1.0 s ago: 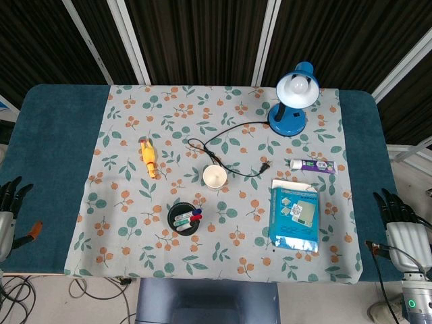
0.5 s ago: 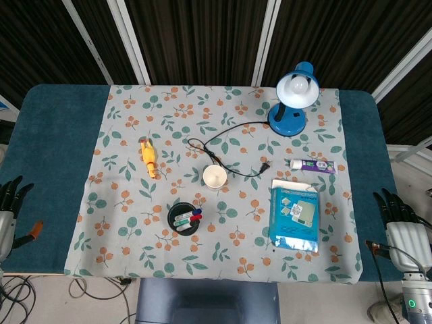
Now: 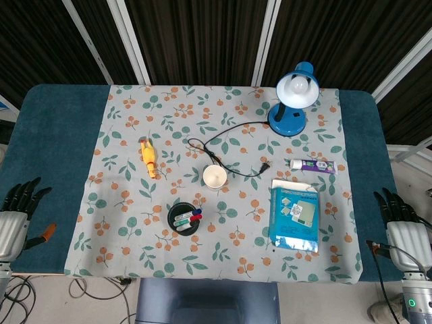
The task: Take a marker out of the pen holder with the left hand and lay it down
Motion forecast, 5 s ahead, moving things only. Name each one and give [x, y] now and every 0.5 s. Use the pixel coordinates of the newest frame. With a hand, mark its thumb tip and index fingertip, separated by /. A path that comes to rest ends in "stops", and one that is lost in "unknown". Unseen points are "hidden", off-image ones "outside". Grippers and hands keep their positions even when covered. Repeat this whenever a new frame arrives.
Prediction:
black-capped white marker: [187, 226] [187, 226] [187, 226] [187, 226] [187, 226] [187, 226] [187, 227] [188, 227] [187, 226] [186, 226] [175, 221]
left robot hand: [54, 224]/[51, 188] [99, 225]/[106, 194] [150, 233]/[160, 206] [178, 234]/[182, 207] [184, 230]/[191, 211] [188, 232]/[194, 221] [189, 232]/[193, 225] [189, 232]/[189, 227] [186, 230]/[187, 226] [185, 230]/[187, 225] [172, 224]/[175, 219]

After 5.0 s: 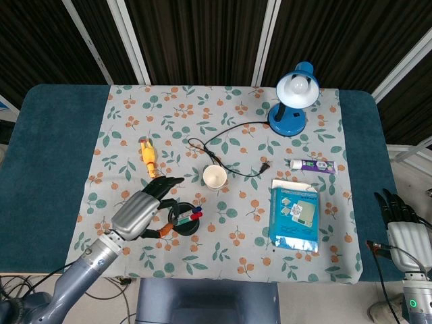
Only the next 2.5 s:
black-capped white marker: [175, 221] [124, 190] [130, 188] [159, 192] [180, 202] [180, 202]
left robot hand: [172, 224]/[175, 219] [121, 193]/[123, 187] [128, 191]/[130, 188] [153, 191]/[155, 183] [155, 186]/[162, 153] [97, 205]/[98, 171]

